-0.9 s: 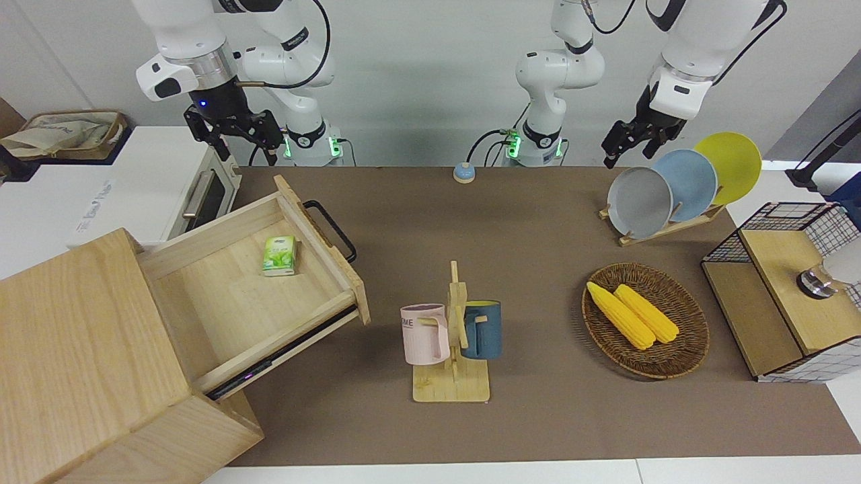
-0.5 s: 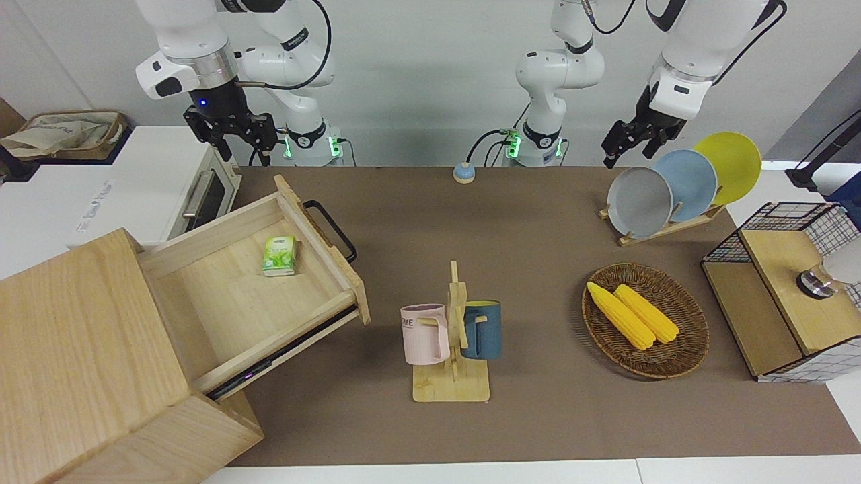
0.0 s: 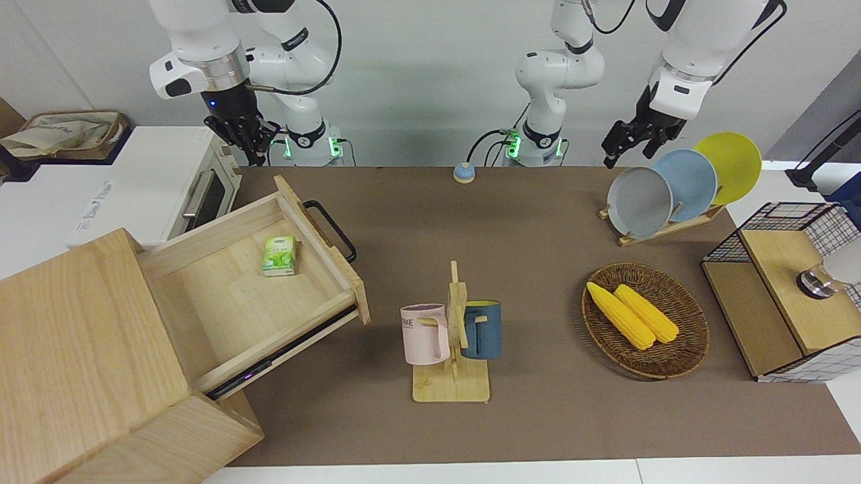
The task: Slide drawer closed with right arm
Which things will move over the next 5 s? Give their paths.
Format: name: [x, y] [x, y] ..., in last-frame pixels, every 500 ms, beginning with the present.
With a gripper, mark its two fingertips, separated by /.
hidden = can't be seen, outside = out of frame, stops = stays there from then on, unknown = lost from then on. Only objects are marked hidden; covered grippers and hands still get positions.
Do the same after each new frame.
wooden drawer with black handle: [249, 286] [249, 286] [249, 286] [249, 286] [241, 290] [229, 296] [202, 309] [157, 333] [113, 357] [102, 363] [102, 363]
small green packet: [280, 255] [280, 255] [280, 255] [280, 255] [272, 259] [260, 265] [233, 278] [186, 301] hidden hidden hidden
left gripper: [250, 153]/[260, 167] [307, 146]/[308, 157] [348, 172]/[350, 187] [355, 200]/[357, 217] [343, 223]/[348, 242] [324, 243]/[333, 263] [294, 261]/[306, 282] [247, 277]/[260, 299] [200, 292]/[214, 314] [190, 290]/[203, 313] [191, 288]/[204, 311]

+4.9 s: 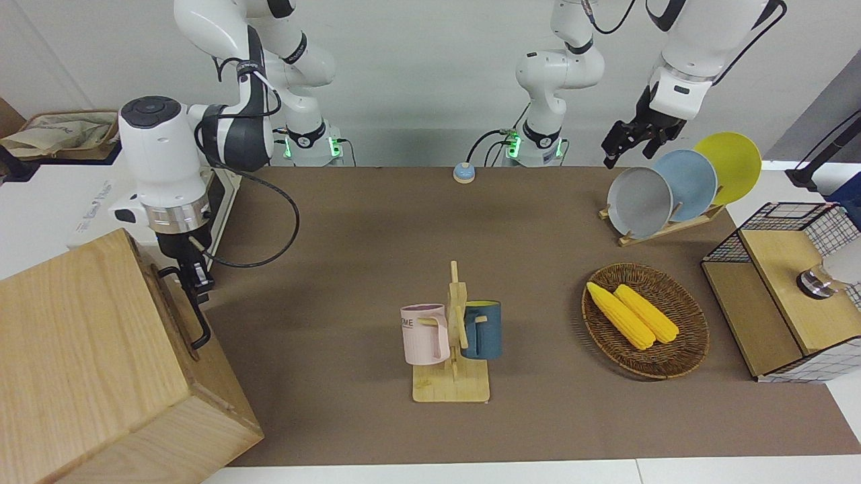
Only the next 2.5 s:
left gripper: [190, 290]/[203, 313] [201, 272]/[215, 293] [216, 235]/[248, 250] [221, 196]/[269, 204] [211, 166]/[265, 170] [210, 161]/[264, 165]

